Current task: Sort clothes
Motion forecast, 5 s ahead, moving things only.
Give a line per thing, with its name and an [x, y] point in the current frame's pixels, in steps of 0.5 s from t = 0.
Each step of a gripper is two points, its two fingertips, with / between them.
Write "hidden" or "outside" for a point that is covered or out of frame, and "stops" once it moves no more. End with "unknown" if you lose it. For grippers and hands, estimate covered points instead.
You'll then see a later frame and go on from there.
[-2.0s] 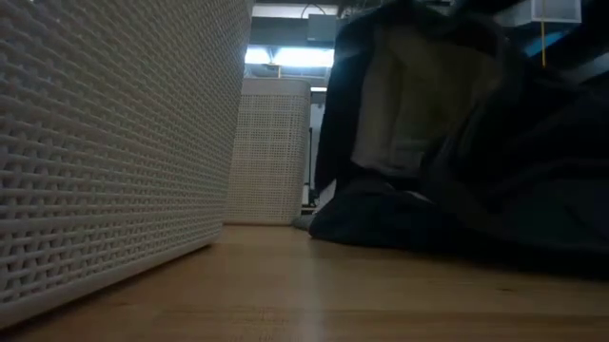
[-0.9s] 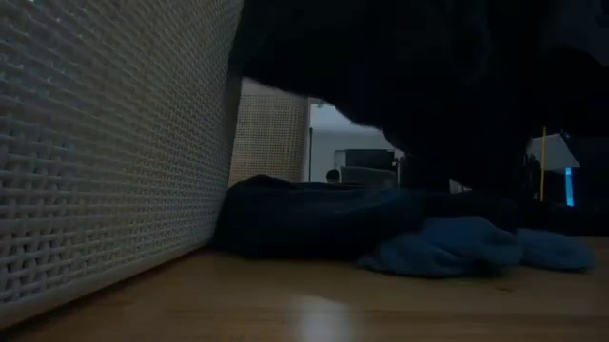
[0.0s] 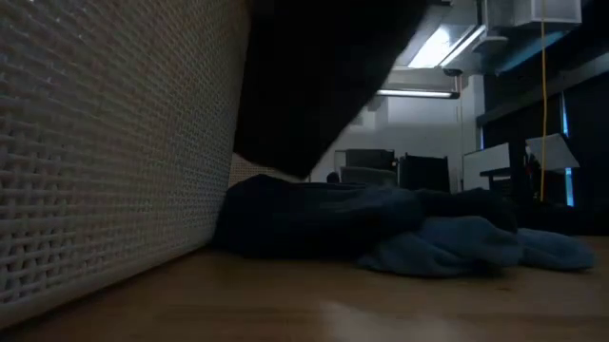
black trousers with white pockets: [319, 62] [324, 90] [320, 90] [319, 90] [319, 90] [319, 90] [319, 90] [313, 90] hidden hidden hidden
black robot gripper: outside outside outside outside outside [439, 37]/[445, 42] [419, 113]/[425, 118] [364, 143]/[371, 159] outside outside outside

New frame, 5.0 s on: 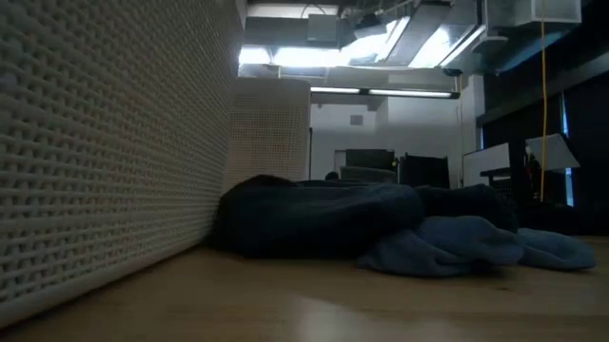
black robot gripper: outside outside outside outside outside [492, 46]/[501, 59] [483, 59]/[488, 69] [481, 58]/[483, 70] [481, 58]/[483, 70] [473, 74]/[474, 89] [471, 85]/[471, 107]

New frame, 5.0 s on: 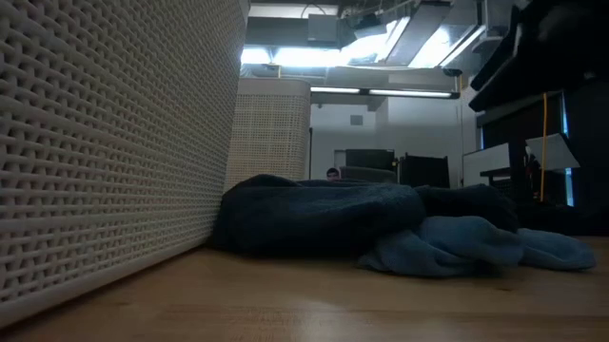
black garment: [528, 217] [528, 217] [528, 217] [528, 217] [521, 212] [376, 138] [320, 90] [275, 52] hidden hidden hidden
black robot gripper: [471, 85]/[471, 107] [469, 126]/[471, 142] [466, 167]/[470, 177] [466, 206]/[475, 212] [455, 192]/[463, 197] [388, 65]/[396, 66] outside outside outside [259, 68]/[276, 84] [323, 65]/[332, 93]

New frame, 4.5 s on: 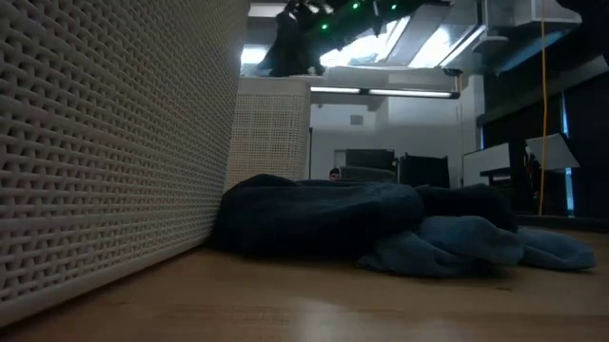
dark sock with teal tip: hidden hidden hidden hidden hidden hidden hidden [398, 171] [346, 43] hidden hidden
black robot gripper: [259, 68]/[276, 84] [323, 65]/[332, 93] [387, 62]/[388, 103] [414, 130]/[427, 155] [428, 201]/[454, 209] [438, 217]/[453, 221] [438, 219]/[446, 221] [400, 170]/[406, 172] outside outside outside

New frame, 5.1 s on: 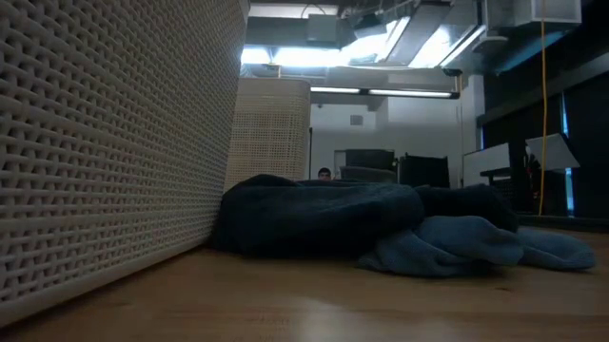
dark sock with purple patch: hidden hidden hidden hidden hidden hidden [500, 201] [408, 87] [325, 17] hidden hidden
black robot gripper: outside outside outside [455, 177]/[466, 184] [488, 220]/[504, 230] [491, 221]/[501, 226] [483, 197]/[491, 202] [413, 69]/[421, 73] outside outside outside

